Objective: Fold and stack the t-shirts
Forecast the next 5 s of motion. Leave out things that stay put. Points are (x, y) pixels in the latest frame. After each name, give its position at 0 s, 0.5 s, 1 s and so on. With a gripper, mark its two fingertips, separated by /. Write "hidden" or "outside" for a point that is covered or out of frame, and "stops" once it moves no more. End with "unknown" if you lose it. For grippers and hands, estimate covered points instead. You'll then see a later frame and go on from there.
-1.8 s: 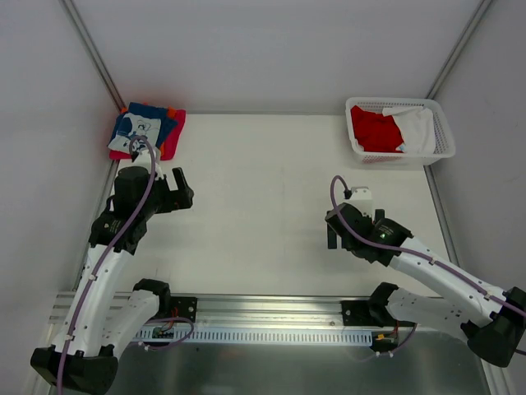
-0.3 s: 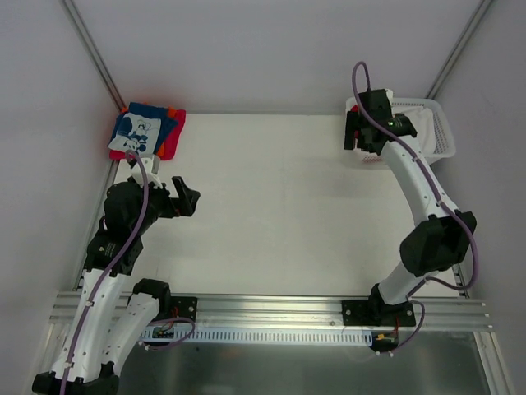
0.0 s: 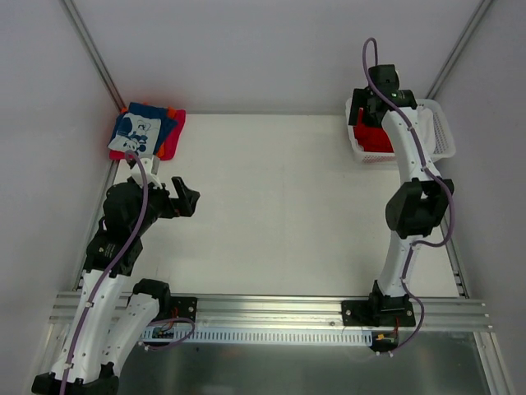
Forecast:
white t-shirt: (413, 129) (413, 129) (413, 129) (413, 129) (413, 129) (413, 129) (413, 129) (413, 123) (345, 116) (300, 200) (309, 226)
robot's left gripper: (169, 191)/(198, 192) (168, 191)/(197, 192) (169, 192)/(198, 193) (170, 193)/(199, 194) (170, 193)/(199, 194) (170, 193)/(199, 194) (170, 193)/(199, 194) (170, 193)/(199, 194) (170, 193)/(199, 194) (188, 195)/(213, 198) (230, 216)/(247, 222)
robot's right gripper: (359, 125)/(389, 128) (376, 112)/(402, 120) (376, 118)/(399, 126) (387, 100)/(410, 109) (395, 103)/(418, 112) (385, 113)/(403, 120) (398, 116)/(398, 116) (411, 87)/(411, 88) (349, 64)/(350, 64) (336, 118)/(336, 118) (353, 169)/(353, 169)

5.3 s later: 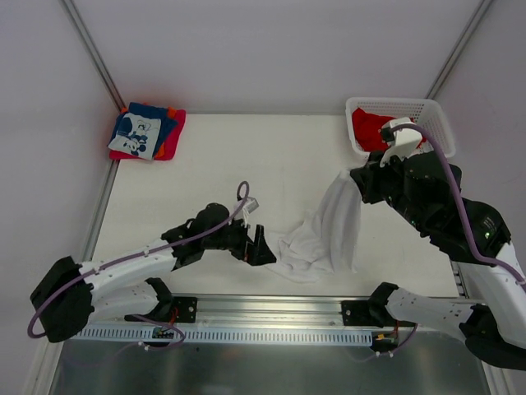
robot's left gripper: (259, 248)/(276, 258) (280, 238)/(300, 250) (280, 234)/(303, 245) (286, 234)/(312, 248) (280, 228)/(308, 242) (284, 236)/(310, 250) (286, 234)/(310, 246) (291, 240)/(313, 253) (291, 240)/(314, 253) (296, 236)/(319, 249) (297, 237)/(320, 250)
robot's right gripper: (355, 170)/(356, 170) (375, 184)/(375, 183) (380, 194)/(380, 194) (379, 198)/(379, 198) (378, 198)/(378, 198) (380, 199)/(380, 199) (380, 201)/(380, 201) (379, 202)/(379, 202) (376, 204)/(376, 204) stops

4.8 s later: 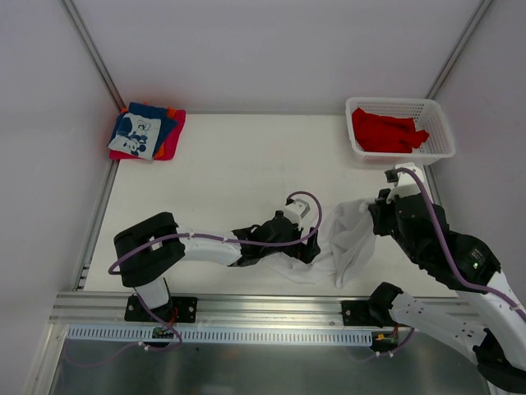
white t-shirt: (323, 244) (322, 244) (322, 244) (323, 244) (324, 245) (323, 247) (317, 249) (309, 252) (302, 253) stops
robot's left gripper: (297, 237)/(320, 250) (298, 238)/(320, 250) (302, 243)/(317, 250) (303, 245)/(313, 250) (310, 243)/(313, 244) (300, 232)/(301, 232) (287, 224)/(288, 225) (263, 215)/(264, 215) (259, 221)/(260, 221) (262, 223)/(263, 223) (261, 226)/(262, 226)
robot's right gripper: (373, 205)/(373, 205) (373, 206)/(373, 206) (373, 206)/(374, 206) (374, 206)/(375, 206) (375, 210)/(376, 210) (367, 215)/(400, 213) (349, 220)/(383, 218) (335, 243)/(367, 245) (341, 250)/(372, 255) (337, 259)/(360, 265) (337, 259)/(355, 264)

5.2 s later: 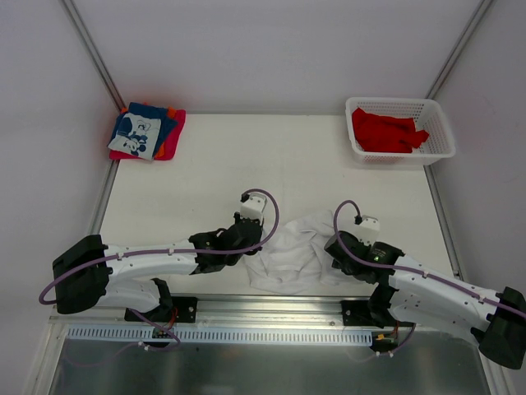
white t-shirt: (302, 253) (302, 253) (302, 253) (294, 241) (278, 230) (252, 227) (246, 245) (265, 279) (281, 278) (283, 277) (284, 274)
robot's left gripper: (261, 227)/(262, 227) (261, 227)/(262, 228) (261, 227)/(262, 228) (255, 227)/(256, 227) (204, 179)/(204, 179) (117, 172)/(117, 172) (83, 219)/(83, 220) (81, 259)/(80, 260) (159, 222)/(160, 222) (187, 216)/(187, 216) (204, 201)/(205, 201)
robot's right gripper: (339, 259)/(354, 263) (343, 261)/(353, 263) (346, 261)/(349, 262) (351, 257)/(351, 257) (385, 205)/(385, 205) (412, 176)/(412, 176) (431, 211)/(431, 211) (449, 242)/(449, 242) (418, 226)/(418, 226) (392, 237)/(392, 237) (384, 218)/(384, 218)

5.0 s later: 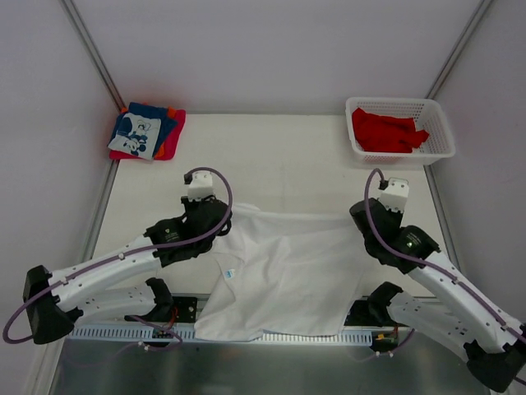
white t-shirt: (284, 274) (284, 266) (282, 253) (280, 238) (277, 222) (274, 208) (268, 200) stops
robot's left gripper: (204, 201)/(205, 201) (229, 186)/(230, 186) (234, 168)/(235, 168) (230, 154)/(230, 154) (238, 131)/(238, 132) (227, 132)/(228, 132) (208, 119)/(219, 124) (201, 101)/(226, 111) (219, 175)/(247, 183) (222, 214)/(251, 222) (222, 232)/(250, 242)
robot's right gripper: (384, 218)/(384, 218) (372, 208)/(372, 208) (362, 185)/(362, 185) (361, 175)/(361, 175) (361, 163)/(361, 163) (356, 159)/(360, 159) (346, 159)/(372, 157) (349, 158)/(377, 157) (334, 199)/(364, 200) (348, 233)/(372, 242) (336, 238)/(357, 246)

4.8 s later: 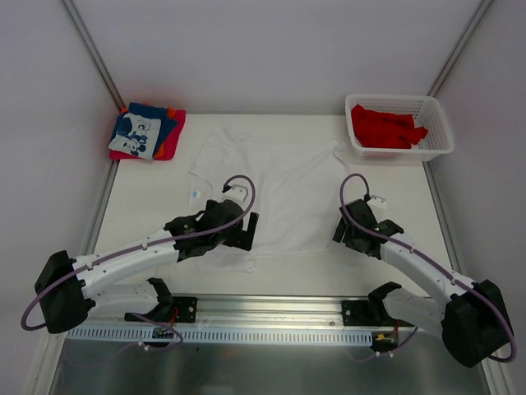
robot's left gripper: (224, 227)/(252, 236) (219, 235)/(247, 243) (217, 235)/(245, 244) (215, 239)/(243, 248) (213, 241)/(241, 250) (213, 243)/(240, 252) (211, 245)/(239, 254) (210, 245)/(238, 254) (211, 244)/(239, 253) (212, 242)/(240, 251) (199, 228)/(228, 235)
robot's right gripper: (341, 237)/(363, 245) (331, 230)/(352, 237) (334, 224)/(357, 232) (332, 227)/(352, 234) (335, 228)/(349, 232) (336, 227)/(346, 230) (336, 227)/(337, 227) (337, 229)/(337, 229) (350, 242)/(350, 242) (339, 246)/(367, 255) (347, 242)/(377, 253)

